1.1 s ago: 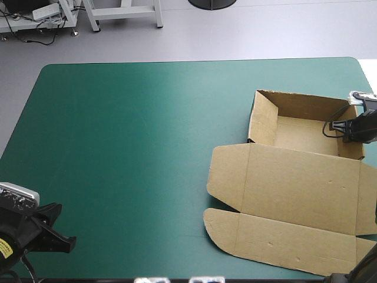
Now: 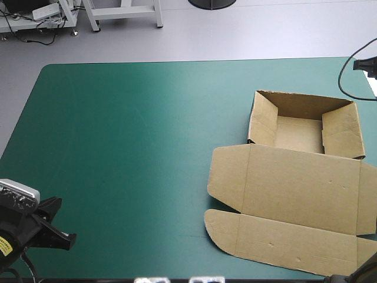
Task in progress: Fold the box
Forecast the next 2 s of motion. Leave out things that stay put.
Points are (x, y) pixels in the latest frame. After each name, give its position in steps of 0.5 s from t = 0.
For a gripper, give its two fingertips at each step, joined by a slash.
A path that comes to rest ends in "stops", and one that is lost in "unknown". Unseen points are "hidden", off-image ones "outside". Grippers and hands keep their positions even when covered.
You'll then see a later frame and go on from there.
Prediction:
left gripper: (60, 200)/(75, 238) (68, 204)/(80, 246) (76, 212)/(84, 258) (81, 226)/(89, 273) (85, 226)/(92, 273)
right gripper: (371, 58)/(355, 65) (367, 99)/(341, 126) (357, 144)/(326, 187) (337, 192)/(308, 229) (339, 202)/(308, 238)

